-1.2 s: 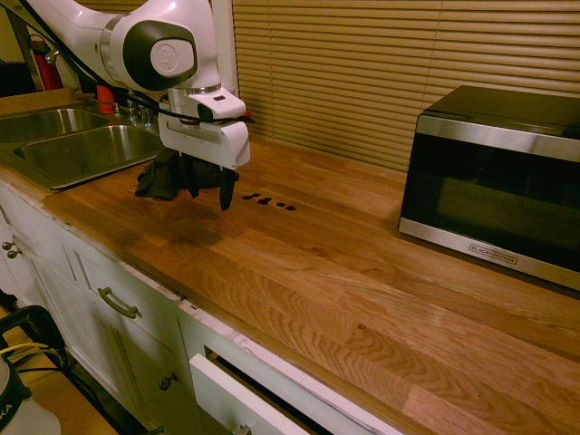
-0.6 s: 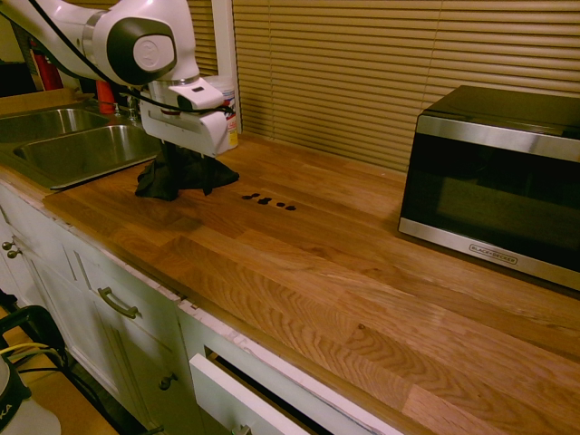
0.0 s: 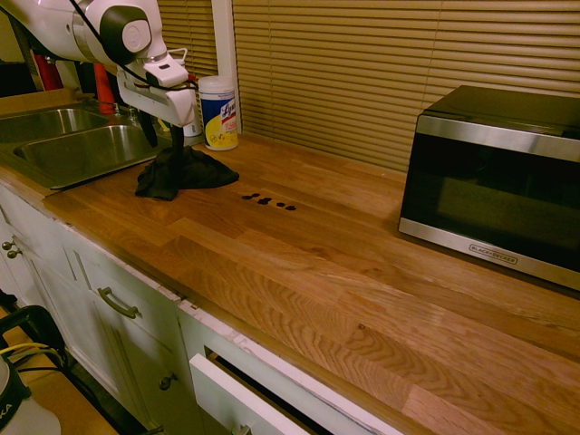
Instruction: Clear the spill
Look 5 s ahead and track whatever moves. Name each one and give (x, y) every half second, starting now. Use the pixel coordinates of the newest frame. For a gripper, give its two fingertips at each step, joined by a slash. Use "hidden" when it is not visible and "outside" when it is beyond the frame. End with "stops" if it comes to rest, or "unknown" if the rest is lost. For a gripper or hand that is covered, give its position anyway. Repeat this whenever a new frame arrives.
black cloth: (182, 173) (182, 173) (182, 173) (184, 174) (194, 176) (232, 183) (277, 199) (304, 209) (283, 197) (235, 181) (211, 172)
robot gripper: (153, 147)/(179, 157) (157, 161)/(181, 172) (160, 174)/(184, 184) (169, 173)/(183, 180) (186, 175)/(194, 178) (225, 181)/(233, 184) (271, 195)/(279, 199) (294, 203)/(302, 208) (266, 189)/(274, 193) (217, 174)/(225, 178) (193, 168)/(200, 172)

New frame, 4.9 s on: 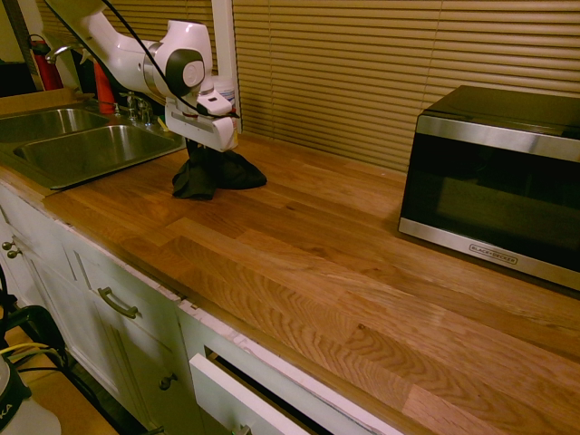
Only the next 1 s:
black cloth: (215, 172) (188, 168) (188, 168)
robot gripper: (197, 169)/(204, 172) (168, 168)/(176, 171) (168, 168)/(175, 171)

